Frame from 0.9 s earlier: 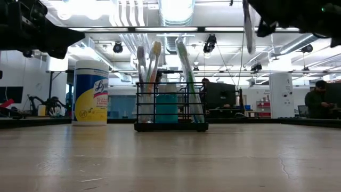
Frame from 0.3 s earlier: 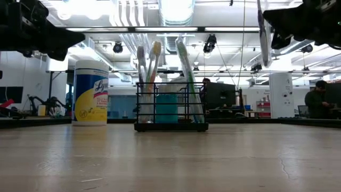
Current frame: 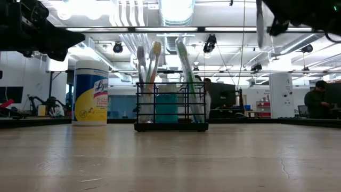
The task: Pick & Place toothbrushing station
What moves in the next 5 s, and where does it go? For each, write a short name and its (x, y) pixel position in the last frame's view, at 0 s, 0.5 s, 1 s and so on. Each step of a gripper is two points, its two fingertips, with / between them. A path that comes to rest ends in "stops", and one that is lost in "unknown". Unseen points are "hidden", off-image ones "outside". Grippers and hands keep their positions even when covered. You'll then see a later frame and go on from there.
wrapped purple toothbrush: (259, 5) (214, 0) (186, 9) (186, 17) (187, 40) (188, 63) (190, 72) (192, 77) stops
robot's left gripper: (81, 39)/(81, 38) (81, 31)/(80, 30) (79, 25)/(78, 25) stops
robot's right gripper: outside outside outside (188, 6)/(188, 6) (189, 30)/(189, 30) (190, 53)/(190, 53) (192, 68)/(192, 68) (195, 81)/(195, 81) (201, 67)/(201, 67) (198, 82)/(198, 82) (198, 79)/(198, 79)

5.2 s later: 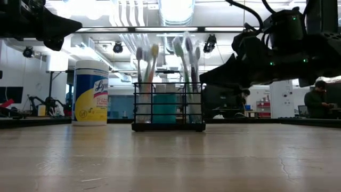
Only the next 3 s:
robot's right gripper: (200, 78)/(200, 79) (196, 73)/(196, 79) (203, 52)/(202, 60) (237, 2)/(235, 6) outside (272, 20)/(272, 20) (273, 19)/(273, 19)

